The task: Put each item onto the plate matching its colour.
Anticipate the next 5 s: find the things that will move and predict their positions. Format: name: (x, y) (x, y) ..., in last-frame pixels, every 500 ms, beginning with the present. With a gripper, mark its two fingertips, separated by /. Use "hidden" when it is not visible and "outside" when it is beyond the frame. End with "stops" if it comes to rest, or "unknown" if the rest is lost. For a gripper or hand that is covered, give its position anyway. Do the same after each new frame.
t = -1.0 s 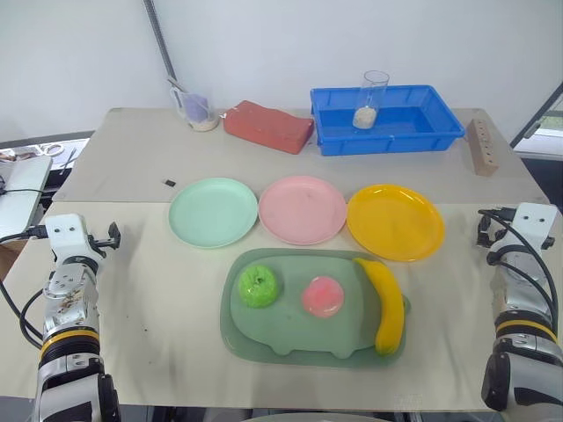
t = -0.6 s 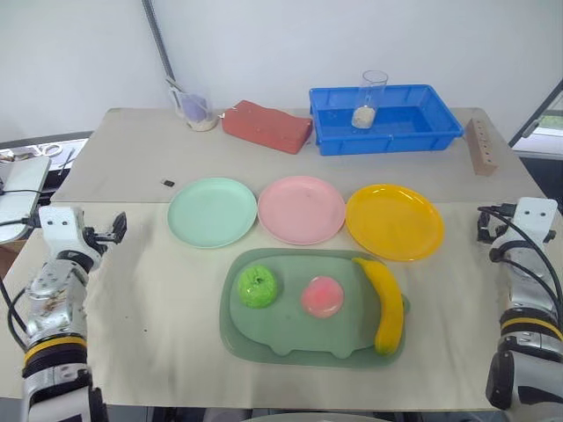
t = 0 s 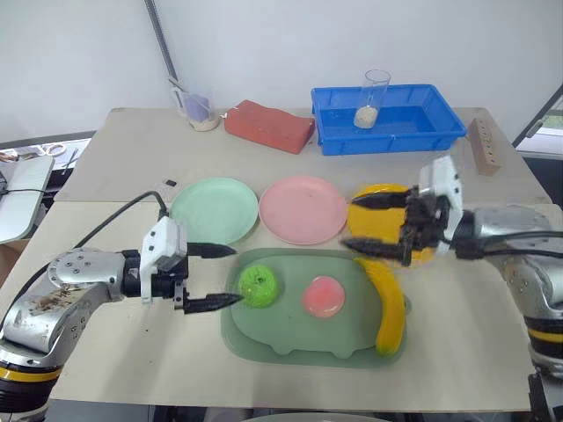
green apple: (259, 286) (261, 284) (271, 282) (228, 201) (210, 204) stops
pink peach: (325, 297) (325, 297) (325, 297) (325, 297) (325, 297) (325, 297) (325, 297) (325, 301) (312, 229) (310, 198) (310, 197)
left gripper: (244, 297)/(238, 252) (263, 302)/(260, 258) (269, 298)/(265, 266) (235, 212)/(218, 193) (225, 210)/(203, 192) (242, 268)/(232, 232) (259, 326)/(261, 273) (259, 331)/(262, 276) (267, 267)/(253, 222) (264, 242)/(242, 208) (271, 267)/(257, 226)
right gripper: (340, 242)/(350, 201) (317, 285)/(316, 229) (316, 284)/(315, 229) (291, 229)/(304, 183) (289, 219)/(306, 177) (308, 264)/(315, 222) (326, 309)/(324, 266) (325, 309)/(323, 280) (308, 233)/(317, 209) (307, 207)/(321, 187) (349, 243)/(363, 212)

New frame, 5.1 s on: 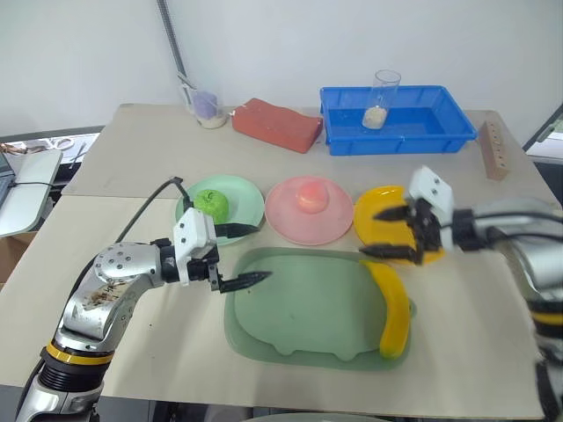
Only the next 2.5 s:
yellow banana: (391, 305) (391, 305) (392, 306) (401, 294) (413, 222) (409, 224)
left gripper: (273, 273)/(260, 229) (289, 309)/(288, 255) (292, 307)/(291, 253) (294, 299)/(291, 245) (303, 236)/(289, 192) (295, 226)/(275, 188)
right gripper: (358, 250)/(371, 217) (367, 307)/(388, 277) (371, 294)/(396, 272) (382, 288)/(396, 273) (398, 214)/(415, 200) (392, 209)/(417, 191)

